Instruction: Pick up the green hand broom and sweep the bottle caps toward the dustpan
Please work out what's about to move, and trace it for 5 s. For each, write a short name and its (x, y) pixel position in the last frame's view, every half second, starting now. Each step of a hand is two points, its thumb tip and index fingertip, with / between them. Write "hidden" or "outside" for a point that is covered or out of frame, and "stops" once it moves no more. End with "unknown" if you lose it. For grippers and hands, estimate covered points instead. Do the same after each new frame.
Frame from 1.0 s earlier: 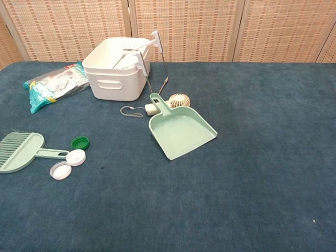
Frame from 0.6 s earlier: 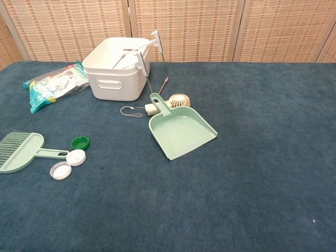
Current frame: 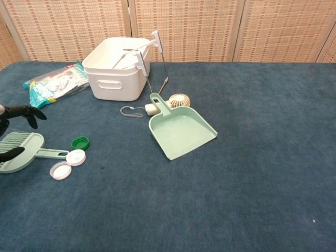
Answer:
green hand broom: (24, 152) (24, 152) (24, 152) (20, 153) (23, 135) (33, 111) (43, 135) (59, 144) (108, 147) (98, 118) (95, 128)
green bottle cap: (80, 143) (80, 143) (80, 143) (80, 143) (80, 143) (80, 143) (80, 143) (80, 143) hidden (105, 139) (105, 139)
white bottle cap: (76, 157) (76, 157) (76, 157) (76, 157) (76, 157) (76, 157) (76, 157) (76, 157) (121, 158) (134, 156) (134, 156)
translucent bottle cap with white liner: (60, 171) (60, 171) (60, 171) (60, 171) (60, 171) (60, 171) (60, 171) (66, 172) (112, 179) (122, 181) (122, 181)
five-fingered robot hand: (24, 149)/(46, 119) (46, 157)/(64, 135) (48, 163)/(58, 150) (45, 159)/(50, 151) (47, 134)/(51, 123) (28, 88)/(36, 87) (43, 114)/(50, 110) (61, 124)/(67, 120) (111, 127)/(117, 123) (102, 100)/(108, 96) (103, 111)/(107, 107)

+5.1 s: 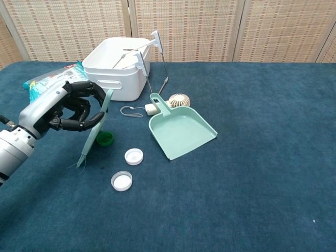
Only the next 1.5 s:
green hand broom: (95, 130) (114, 133) (67, 123) (25, 139)
green bottle cap: (105, 139) (128, 143) (136, 145) (136, 145)
five-fingered robot hand: (103, 113)/(107, 110) (122, 116)/(127, 111) (83, 117)/(87, 108) (47, 141)/(58, 125)

